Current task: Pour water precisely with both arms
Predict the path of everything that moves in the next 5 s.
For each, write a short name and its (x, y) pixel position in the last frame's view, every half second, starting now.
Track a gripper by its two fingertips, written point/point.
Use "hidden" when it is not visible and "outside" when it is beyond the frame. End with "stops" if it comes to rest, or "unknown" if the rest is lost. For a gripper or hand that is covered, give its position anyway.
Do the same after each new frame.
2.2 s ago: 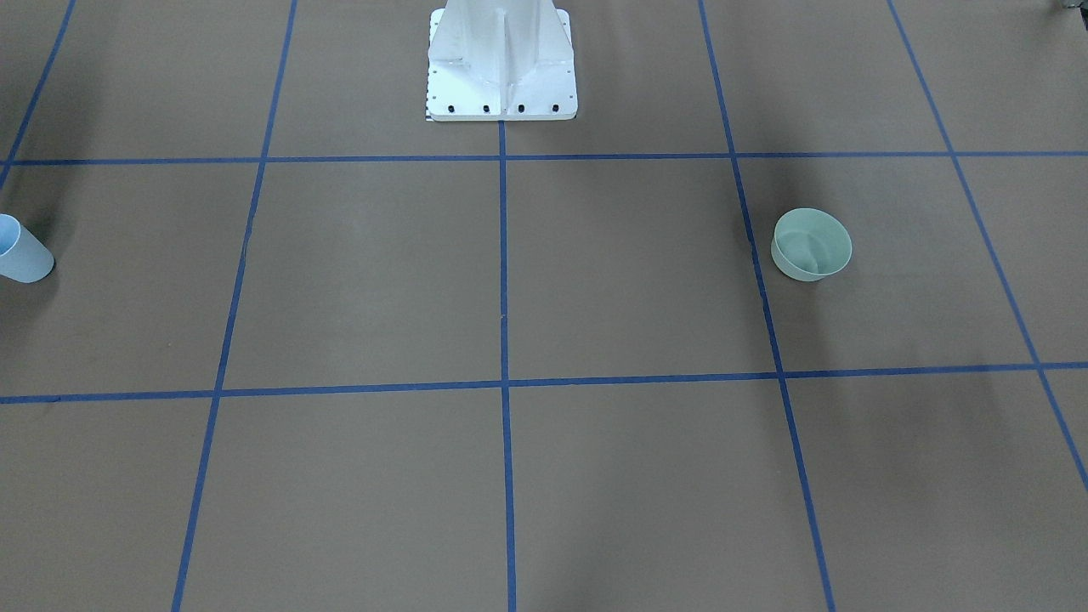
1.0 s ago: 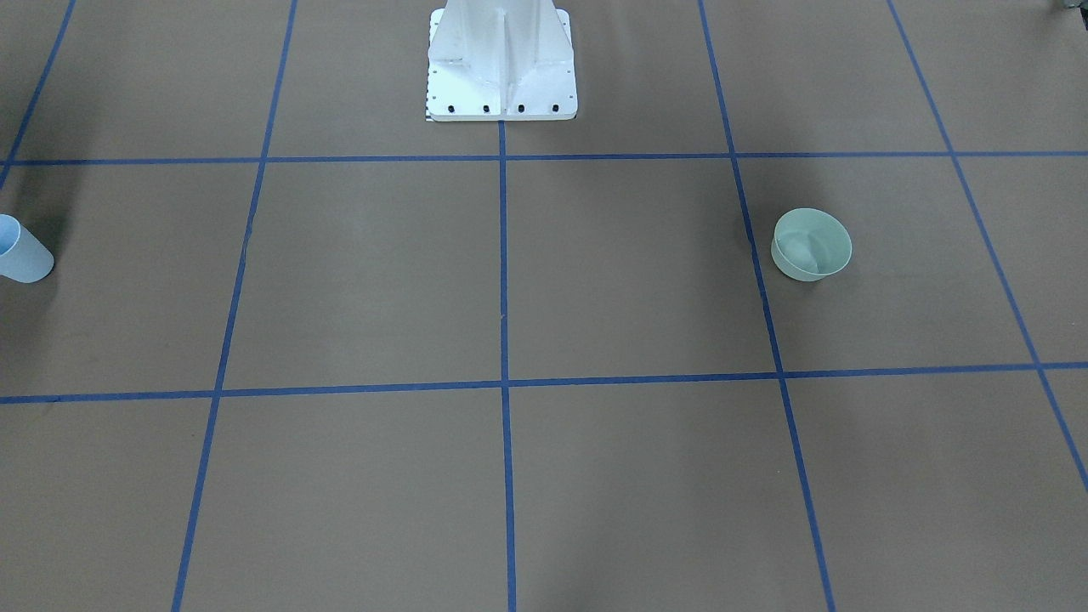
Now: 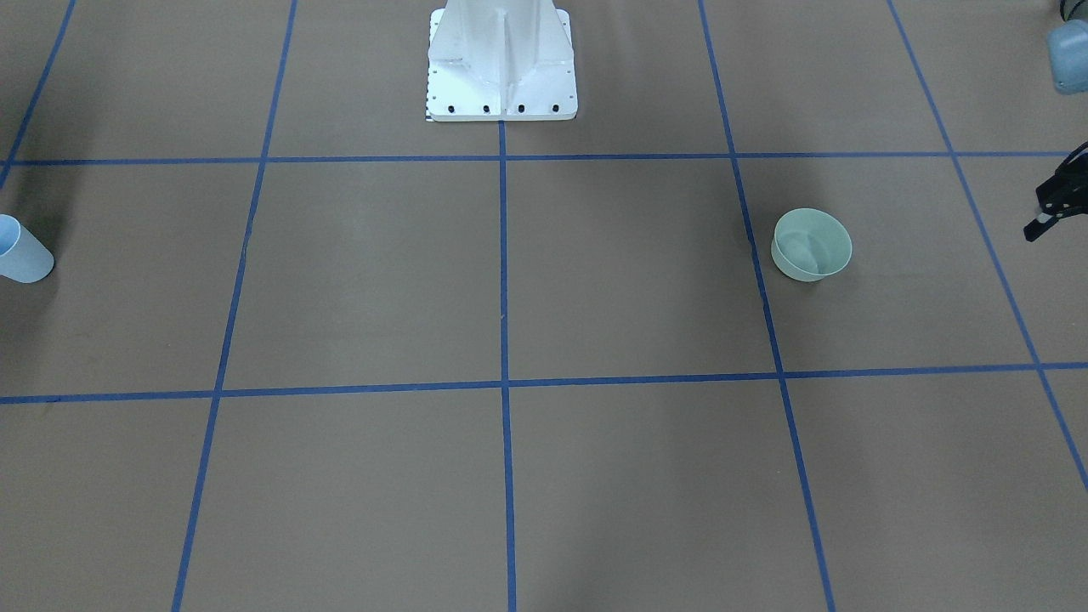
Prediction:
pale green bowl: (811, 245) (811, 245) (811, 245) (808, 244) (804, 243) (801, 241) (762, 240) (702, 241) (591, 245) (528, 250) (501, 266)
robot's left gripper: outside/(1023, 240) (957, 269)/(900, 254) (874, 270)/(821, 258) (854, 269)/(819, 261) (838, 265)/(817, 260) (832, 263)/(816, 259) (801, 247)/(801, 247) (753, 254)/(753, 254) (636, 255)/(636, 255) (540, 268)/(539, 268) (530, 278)/(528, 278)

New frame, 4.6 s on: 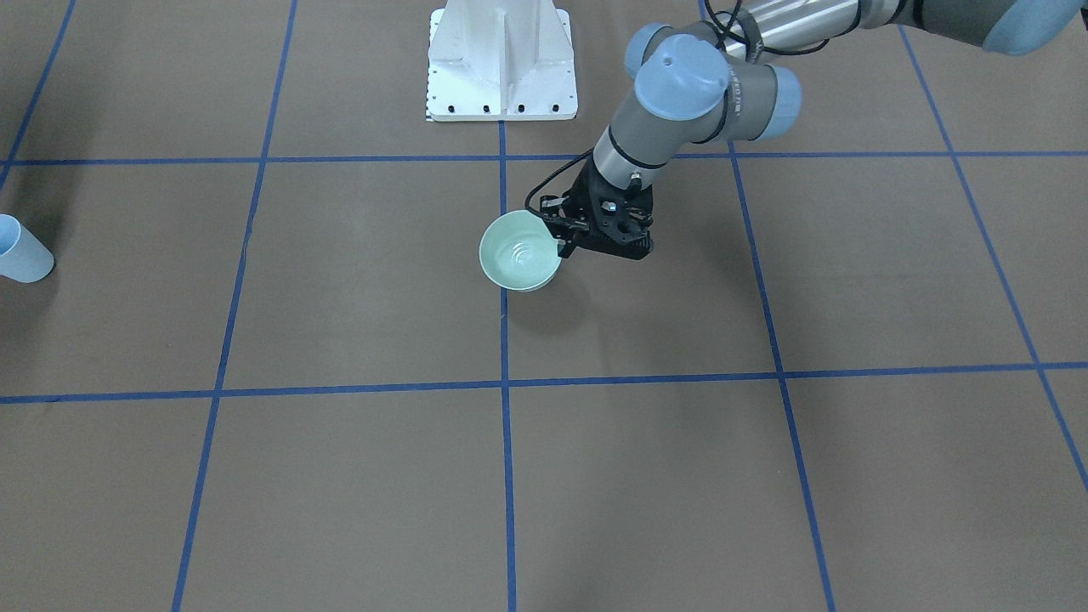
pale green bowl: (520, 252) (499, 269) (506, 269) stops
robot's left gripper: (532, 272)/(531, 272) (532, 280)/(524, 278) (603, 282)/(544, 270) (811, 260)/(739, 243) outside/(1010, 241) outside stops
robot's right gripper: outside outside outside outside outside outside outside outside outside (4, 240)/outside (6, 249)/outside

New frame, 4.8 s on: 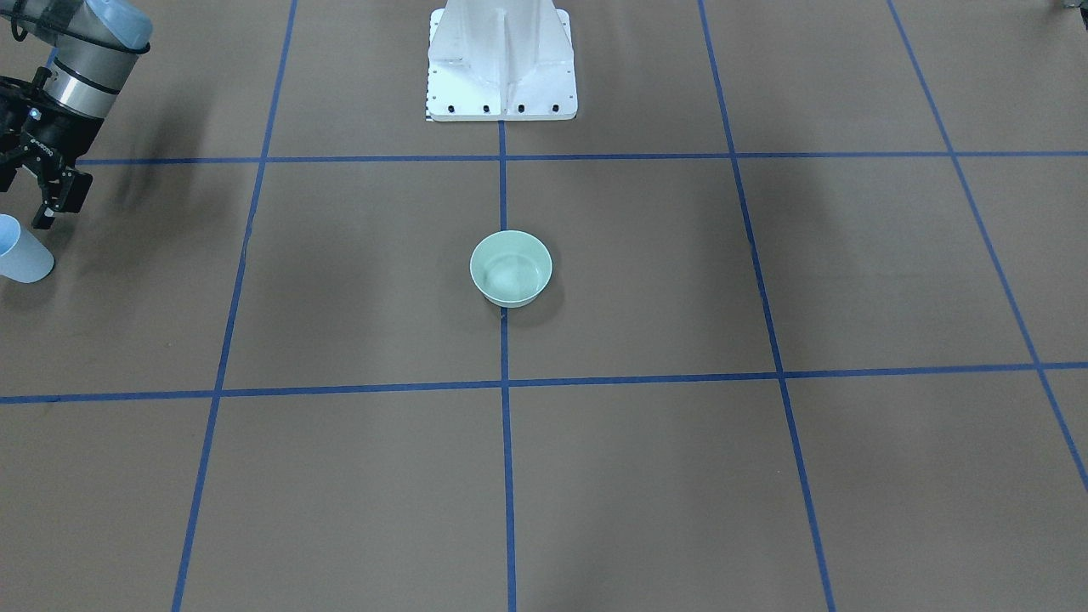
light blue cup: (15, 248) (12, 250) (9, 252) (6, 254) (4, 256) (2, 257) hidden hidden hidden (54, 326) (158, 301)
robot's right gripper: (0, 241)/outside (13, 257)/outside outside outside outside outside outside outside outside (57, 379)/outside (181, 343)/(118, 355)

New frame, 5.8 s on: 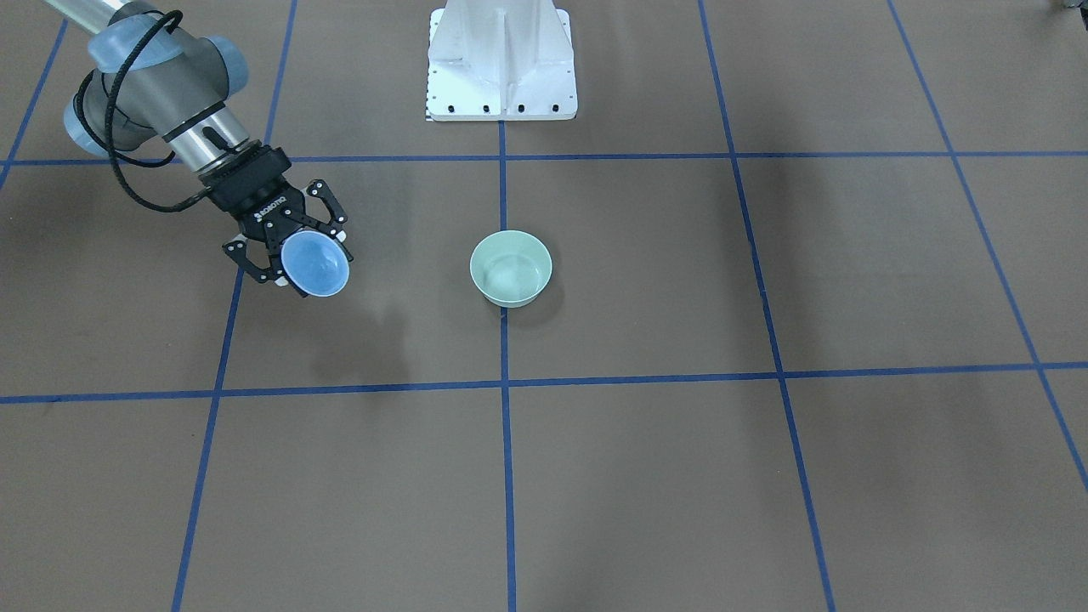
light blue cup: (315, 264) (359, 259) (404, 254) (443, 249) (458, 246) (470, 243) (471, 244) (474, 241) (477, 238) (479, 233) (480, 227)
robot's right gripper: (353, 271)/(313, 306) (419, 254)/(391, 293) (450, 260)/(423, 297) (462, 257)/(437, 293) (472, 253)/(449, 288) (474, 254)/(450, 288) (474, 255)/(450, 287) (474, 252)/(450, 283) (473, 251)/(449, 280) (475, 246)/(452, 275) (479, 240)/(456, 269)

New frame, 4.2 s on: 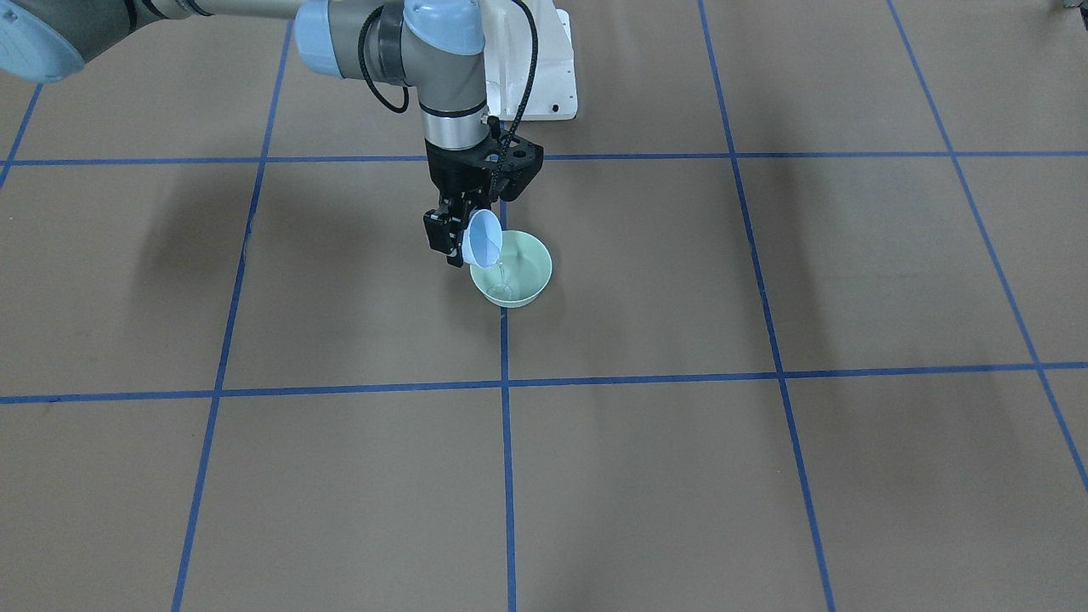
light blue cup: (478, 236) (479, 230) (481, 224) (483, 222) (463, 232) (401, 263) (307, 291) (161, 316) (106, 335) (98, 338) (97, 338)
robot's right gripper: (474, 248)/(451, 277) (476, 245)/(453, 274) (482, 236)/(458, 266) (500, 230)/(467, 259) (498, 251)/(448, 275) (434, 301)/(374, 315) (295, 346)/(234, 347) (171, 362)/(112, 357) (102, 385)/(47, 381) (88, 384)/(29, 379) (92, 379)/(16, 372)

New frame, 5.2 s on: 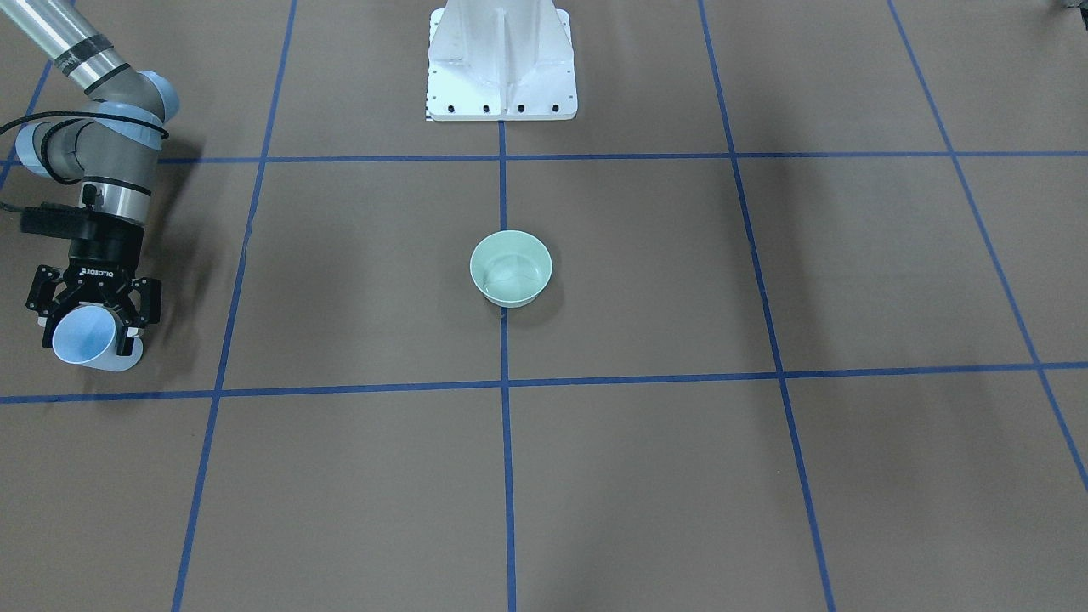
robot's left gripper: outside outside outside outside outside outside/(1067, 234) (1055, 274)/(986, 257) (883, 290)/(820, 265) (736, 278)/(676, 266) (613, 259)/(554, 256) (578, 269)/(519, 273)
robot's right gripper: (89, 378)/(13, 370) (84, 371)/(1, 365) (60, 397)/outside outside outside outside outside outside outside stops

